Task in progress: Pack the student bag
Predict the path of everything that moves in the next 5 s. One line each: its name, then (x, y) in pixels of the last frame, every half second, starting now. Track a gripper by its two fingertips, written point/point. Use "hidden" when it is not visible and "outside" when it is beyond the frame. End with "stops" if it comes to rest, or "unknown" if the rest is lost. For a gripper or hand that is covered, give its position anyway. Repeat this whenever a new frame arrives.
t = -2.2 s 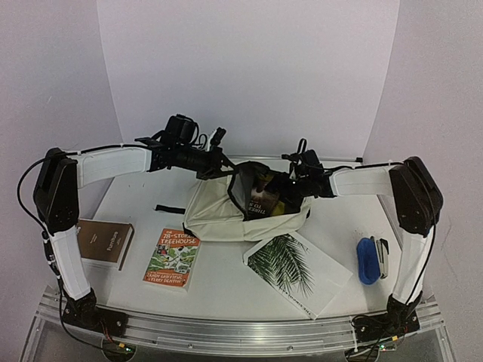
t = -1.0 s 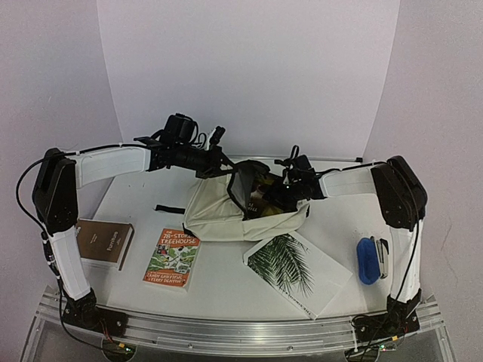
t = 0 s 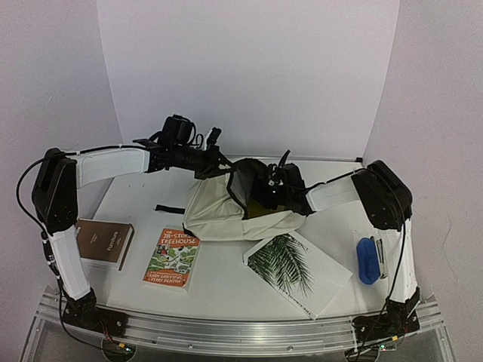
white palm-leaf book: (298, 270) (298, 270) (298, 270) (298, 270) (295, 271) (289, 274) (285, 275) (285, 275) (285, 275) (278, 277) (264, 275)
robot's left gripper: (234, 169)/(235, 169) (209, 180)/(210, 179) (200, 187)/(207, 182) (180, 193)/(194, 183) (191, 226)/(204, 216) (206, 244)/(220, 234) (216, 260)/(232, 252) (226, 259)/(241, 253) (234, 260)/(249, 254) (230, 268)/(245, 264) (210, 272)/(226, 267)
robot's right gripper: (245, 190)/(253, 196) (257, 166)/(275, 173) (292, 184)/(312, 194) (296, 216)/(316, 228) (288, 232)/(310, 242) (277, 235)/(300, 244) (302, 226)/(326, 241) (324, 251)/(348, 268) (326, 254)/(348, 269) (313, 249)/(332, 262) (295, 237)/(315, 251)

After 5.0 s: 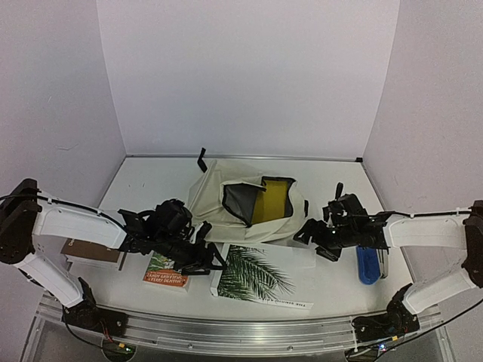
robot's left gripper: (210, 272)/(226, 267) (212, 271)/(231, 266) (214, 272)/(233, 268) (214, 268)/(233, 261) (223, 271)/(235, 265) (220, 269)/(231, 264) (217, 262)/(231, 257) (217, 286)/(233, 279) (219, 301)/(235, 294) (222, 299)/(239, 293) (221, 269)/(237, 259)
robot's right gripper: (295, 237)/(315, 251) (303, 245)/(324, 259) (306, 260)/(321, 268) (308, 259)/(314, 263) (308, 257)/(315, 261) (313, 242)/(335, 253) (292, 230)/(315, 232) (284, 242)/(305, 241) (282, 244)/(302, 243) (281, 244)/(300, 244) (280, 250)/(297, 252)

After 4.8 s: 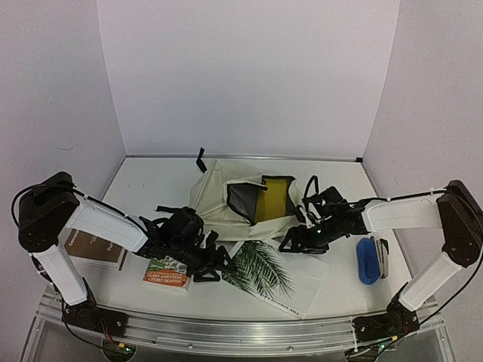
cream backpack: (244, 203) (248, 198) (249, 196) (249, 195) (248, 194) (252, 199) stops
white palm-leaf book: (274, 275) (266, 269) (264, 268) (262, 267) (264, 266) (271, 261) (271, 237) (270, 218) (268, 212) (265, 218) (257, 244)
robot's left gripper: (220, 278)/(237, 269) (227, 253)/(241, 242) (226, 246)/(241, 236) (216, 250)/(232, 241) (210, 246)/(226, 236) (208, 234)/(222, 224) (219, 234)/(231, 224) (240, 228)/(248, 220) (243, 218)/(245, 214) (241, 221)/(243, 218) (231, 248)/(234, 247)
robot's right gripper: (280, 249)/(298, 251) (276, 258)/(292, 261) (280, 258)/(293, 261) (283, 261)/(286, 263) (285, 254)/(286, 255) (293, 246)/(293, 246) (296, 216)/(296, 216) (299, 199)/(299, 199) (300, 202)/(300, 202) (294, 197)/(304, 211) (293, 183)/(314, 188)

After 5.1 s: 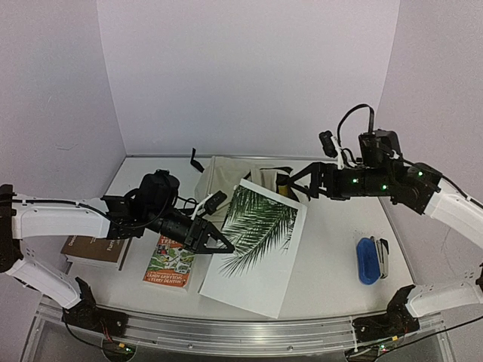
white palm-leaf book: (255, 250) (252, 266) (253, 275) (253, 268) (254, 242) (285, 200) (317, 157) (339, 129) (335, 144) (324, 163) (305, 175)
robot's left gripper: (231, 250)/(233, 250) (225, 266)/(225, 266) (228, 269)/(227, 268) (229, 262)/(229, 261) (208, 222)/(217, 219) (213, 182)/(227, 174) (252, 181)/(270, 178) (264, 181)/(287, 183) (274, 184)/(276, 184) (261, 155)/(262, 155) (264, 165)/(265, 166)
robot's right gripper: (289, 183)/(310, 187) (270, 217)/(285, 215) (271, 231)/(275, 232) (272, 231)/(272, 232) (271, 212)/(274, 212) (318, 132)/(322, 134) (342, 121)/(346, 124) (362, 114)/(366, 117) (364, 124)/(367, 127) (351, 147)/(354, 149) (335, 183)/(338, 186)

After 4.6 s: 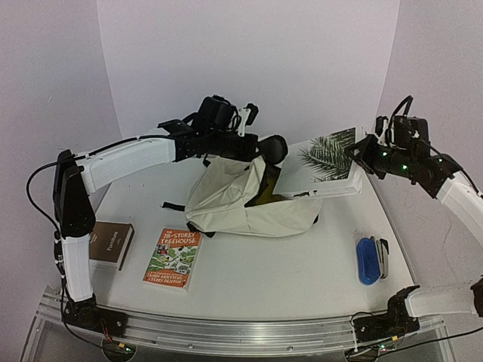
cream backpack: (253, 196) (251, 199) (250, 202) (249, 205) (249, 204) (248, 204) (248, 204) (248, 203) (247, 203) (245, 204) (245, 207)
white palm-leaf book: (322, 166) (302, 176) (282, 186) (263, 195) (259, 200) (256, 204) (256, 204) (249, 203) (244, 202) stops
robot's left gripper: (262, 152)/(263, 153) (264, 166)/(265, 166) (269, 167)/(269, 167) (271, 166)/(272, 166) (262, 163)/(263, 163) (258, 160)/(259, 159) (257, 159)/(258, 159) (258, 160)/(259, 160) (252, 159)/(253, 159) (216, 176)/(217, 176) (210, 187)/(218, 182)
robot's right gripper: (347, 150)/(350, 153) (334, 185)/(337, 188) (323, 183)/(325, 186) (288, 180)/(292, 187) (285, 186)/(301, 201) (291, 198)/(308, 212) (289, 205)/(302, 214) (275, 203)/(285, 210) (270, 202)/(282, 209) (288, 199)/(305, 207) (297, 182)/(314, 192)

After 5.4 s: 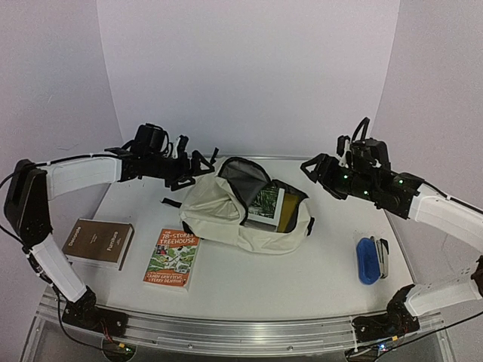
orange Treehouse book: (172, 259) (172, 259) (172, 259) (172, 259) (184, 265) (185, 265) (184, 265) (184, 265) (182, 265) (182, 260) (180, 224)
robot's left gripper: (195, 181)/(213, 170) (155, 217)/(175, 203) (148, 243)/(168, 226) (154, 249)/(171, 236) (164, 258)/(172, 251) (165, 258)/(173, 253) (165, 258)/(172, 253) (165, 258)/(172, 253) (164, 257)/(171, 252) (157, 251)/(176, 235) (149, 216)/(165, 200)
robot's right gripper: (302, 167)/(318, 179) (256, 207)/(272, 215) (203, 241)/(220, 247) (193, 256)/(209, 261) (194, 261)/(206, 264) (197, 262)/(205, 265) (199, 261)/(205, 264) (199, 261)/(204, 264) (199, 263)/(201, 264) (197, 257)/(199, 258) (202, 219)/(204, 220)

